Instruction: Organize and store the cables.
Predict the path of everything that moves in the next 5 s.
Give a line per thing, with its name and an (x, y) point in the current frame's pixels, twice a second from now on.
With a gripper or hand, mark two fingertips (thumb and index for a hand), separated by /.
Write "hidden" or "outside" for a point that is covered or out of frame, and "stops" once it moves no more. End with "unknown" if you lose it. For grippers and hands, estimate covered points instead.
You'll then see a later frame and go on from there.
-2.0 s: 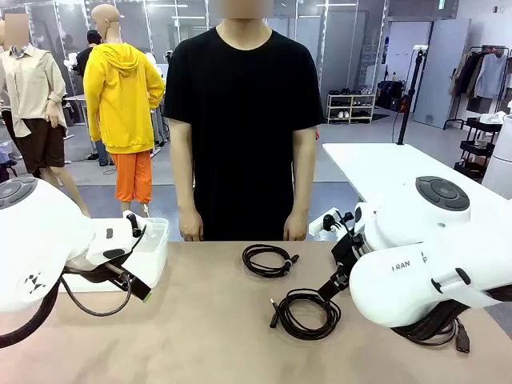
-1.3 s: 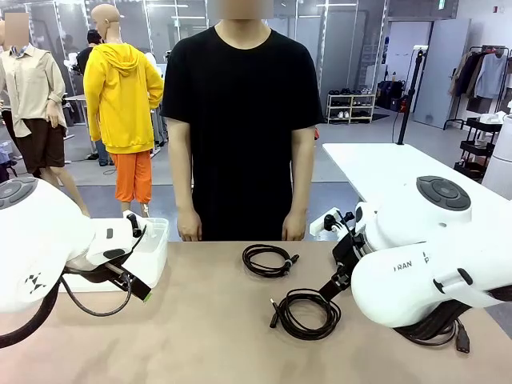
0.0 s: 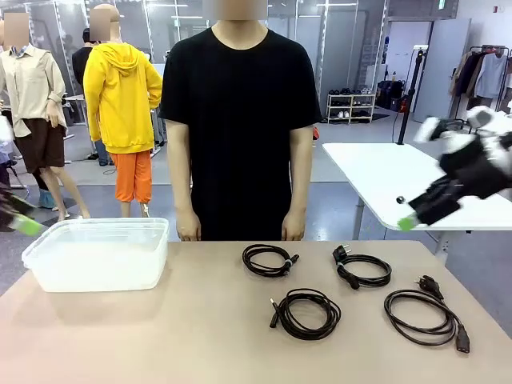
black power cord in wide coil: (426, 315) (426, 315) (426, 315) (426, 315) (426, 315) (426, 315) (426, 315) (444, 314) (424, 216) (358, 178) (363, 160)
hand on the left: (199, 238)/(194, 244) (198, 238)/(194, 244) (194, 238)/(190, 244) (206, 239)/(201, 246) (218, 240)/(213, 248) (315, 221)/(314, 230) (425, 280)/(422, 291) (452, 302)/(458, 306) (434, 199)/(435, 205) (364, 164)/(364, 170) (393, 191)/(397, 193)
hand on the right: (282, 238)/(288, 243) (281, 238)/(286, 242) (275, 236)/(281, 240) (284, 227)/(287, 232) (292, 217)/(294, 223) (322, 218)/(322, 223) (316, 202)/(314, 208) outside (344, 198)/(339, 202) (362, 159)/(366, 165) (368, 145)/(368, 150)
robot's left gripper: (37, 232)/(33, 213) outside outside stops
robot's right gripper: (412, 208)/(401, 227) outside outside outside outside outside outside outside outside outside outside

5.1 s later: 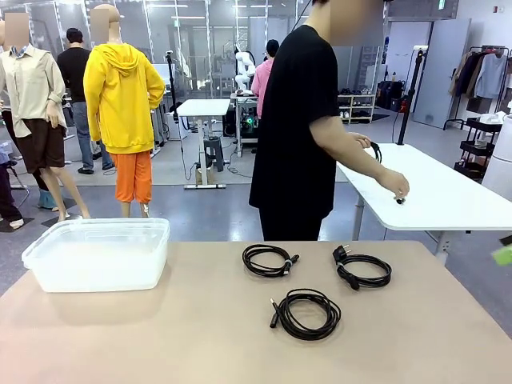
black power cord in wide coil: (364, 156) (357, 158) (357, 160) (358, 160) (358, 161) hidden hidden hidden (364, 158) (369, 154) (376, 150)
hand on the left: (399, 197)/(404, 198) (402, 198)/(408, 201) (404, 196)/(409, 199) (406, 198)/(411, 200) (410, 197)/(415, 201) outside outside outside outside outside (375, 139)/(375, 144)
hand on the right: (370, 142)/(369, 147) outside outside outside outside outside outside outside outside outside (371, 135)/(376, 139)
robot's right gripper: (499, 244)/(492, 257) (422, 221)/(405, 232) (412, 218)/(393, 228) (412, 217)/(394, 227) (391, 225)/(369, 232) (360, 251)/(333, 252) (353, 263)/(324, 260) (350, 271)/(325, 270) (348, 271)/(330, 270) (343, 270)/(337, 270) (344, 271)/(338, 271)

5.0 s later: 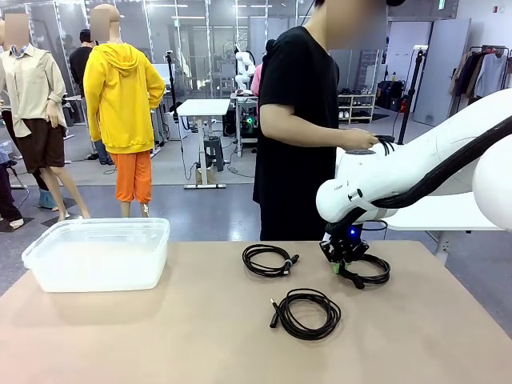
black coiled power cord with grey tie: (362, 268) (361, 264) (354, 246) (330, 246) (280, 265) (230, 283) (228, 292) (225, 299) stops
black power cord in wide coil: (376, 150) (348, 155) (326, 154) hidden hidden hidden hidden hidden hidden hidden hidden
hand on the left: (375, 139)/(375, 144) (350, 141)/(352, 147) (321, 145)/(324, 151) (307, 143)/(311, 149) (317, 136)/(321, 142) (328, 130)/(332, 135) (335, 128)/(338, 134) (338, 128)/(341, 134) (339, 127)/(342, 133) (339, 122)/(342, 130) (334, 133)/(337, 138)
hand on the right: (371, 135)/(376, 139) (347, 135)/(352, 140) (328, 136)/(331, 142) outside outside (330, 122)/(337, 126) (337, 121)/(343, 126) (340, 123)/(347, 126) (338, 123)/(345, 126) (338, 121)/(344, 124) (339, 126)/(346, 129)
robot's right gripper: (344, 271)/(338, 271) (343, 270)/(337, 270) (335, 245)/(329, 245) (306, 245)/(299, 246) (238, 259)/(231, 262) (208, 287)/(201, 290) (205, 301)/(198, 304) (213, 299)/(186, 307) (220, 281)/(186, 288) (255, 250)/(224, 254) (303, 242)/(280, 251)

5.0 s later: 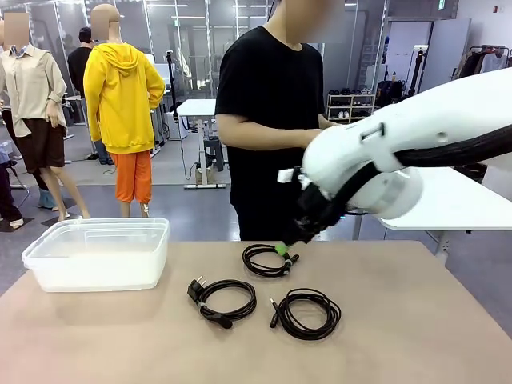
black power cord in wide coil: hidden (341, 150) (337, 147) (334, 146) (330, 146) (329, 146) (328, 146) (327, 147) (325, 148) stops
hand on the left: (334, 133)/(337, 138) (336, 131)/(338, 137) (338, 121)/(340, 127) (340, 121)/(341, 127) (339, 125)/(341, 131) (342, 128)/(344, 133) (342, 128)/(345, 135) (340, 131)/(344, 139) stops
hand on the right: (339, 126)/(346, 129) (338, 129)/(345, 133) (341, 122)/(344, 130) (342, 122)/(344, 130) (342, 123)/(345, 130) (342, 123)/(346, 129) (342, 124)/(347, 130) (341, 128)/(346, 135) (340, 135)/(344, 142) stops
robot's left gripper: outside (81, 253)/(54, 255) (146, 248)/(109, 257) (156, 243)/(120, 254) (169, 252)/(130, 265) (201, 261)/(158, 277) (209, 277)/(170, 290) (212, 289)/(174, 301) (213, 295)/(178, 308) (208, 308)/(194, 313) (202, 311)/(201, 311)
robot's right gripper: (303, 242)/(280, 251) (359, 247)/(346, 261) (405, 255)/(402, 272) (410, 261)/(410, 280) (413, 260)/(414, 280) (440, 271)/(453, 302) (447, 278)/(460, 311) stops

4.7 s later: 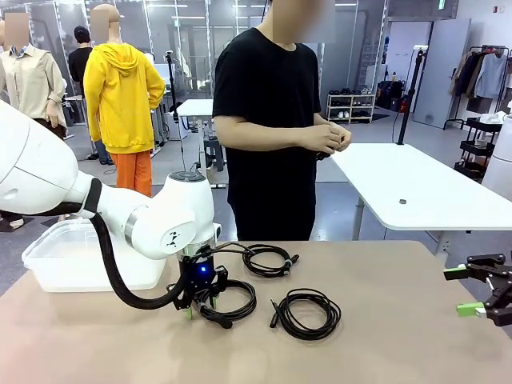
black coiled power cord with grey tie: (223, 302) (222, 302) (217, 272) (212, 252) (209, 250) (168, 233) (115, 223) (83, 228) (94, 244) (99, 255) (100, 257)
black power cord in wide coil: (323, 150) (323, 150) (325, 152) (328, 156) (330, 163) (332, 164) (331, 167) (325, 178) (318, 207) (336, 237) (360, 263)
small grey velcro strap: hidden hidden hidden hidden (340, 167) (340, 163) (337, 164) (331, 176) (324, 204) (352, 236) (371, 268)
hand on the left: (337, 132)/(340, 138) (338, 135)/(341, 142) (338, 142)/(341, 148) (340, 150)/(342, 156) (340, 160)/(341, 168) (338, 162)/(335, 172) (330, 164)/(329, 175) (318, 174)/(321, 185) (318, 206)/(318, 219) (306, 214)/(308, 229) (261, 218)/(260, 228)
hand on the right: (338, 136)/(342, 144) (339, 137)/(342, 144) (341, 141)/(344, 148) (343, 148)/(347, 156) (343, 159)/(347, 166) (345, 160)/(345, 167) (347, 162)/(342, 170) (344, 172)/(336, 181) (330, 198)/(329, 208) (347, 228)/(352, 234) (374, 260)/(384, 272)
robot's left gripper: (206, 309)/(197, 312) (205, 309)/(198, 312) (205, 285)/(198, 287) (188, 246)/(180, 247) (188, 251)/(181, 252) (148, 231)/(140, 231) (77, 214)/(69, 214) (63, 224)/(56, 224) (75, 243)/(69, 243) (92, 245)/(63, 245) (92, 235)/(61, 236)

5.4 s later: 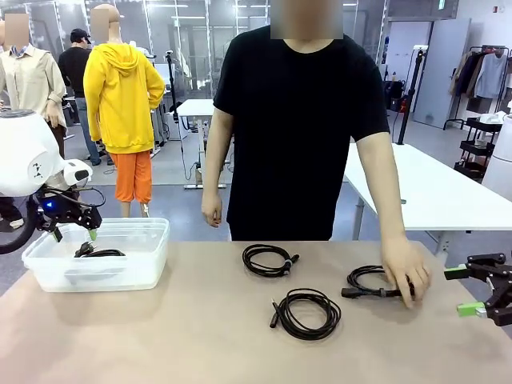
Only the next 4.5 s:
black coiled audio cable: (307, 314) (307, 314) (307, 314) (307, 314) (307, 314) (305, 312) (302, 310) (321, 254) (362, 160) (376, 139)
hand on the left: (219, 222)/(216, 226) (226, 237)/(223, 242) (238, 237)/(234, 244) (249, 238)/(245, 246) (260, 238)/(255, 247) (282, 265)/(282, 272) (304, 292)/(308, 297) (326, 233)/(319, 242) (362, 156)/(367, 168) (377, 139)/(381, 149)
hand on the right: (395, 286)/(410, 306) (380, 243)/(392, 249) (367, 240)/(375, 245) (354, 236)/(359, 242) (341, 233)/(342, 238) (330, 220)/(331, 226) (320, 207)/(319, 214) (316, 213)/(321, 219) (336, 192)/(341, 198) (372, 162)/(381, 170)
robot's left gripper: (92, 237)/(60, 238) (92, 238)/(61, 239) (80, 211)/(54, 206) (23, 241)/(11, 224) outside outside stops
robot's right gripper: (446, 278)/(459, 311) (446, 278)/(459, 311) (446, 278)/(459, 311) (446, 278)/(459, 311) (446, 278)/(459, 311) (446, 278)/(459, 311) (446, 278)/(459, 311) (434, 272)/(448, 303) (396, 265)/(404, 287) (382, 279)/(388, 300)

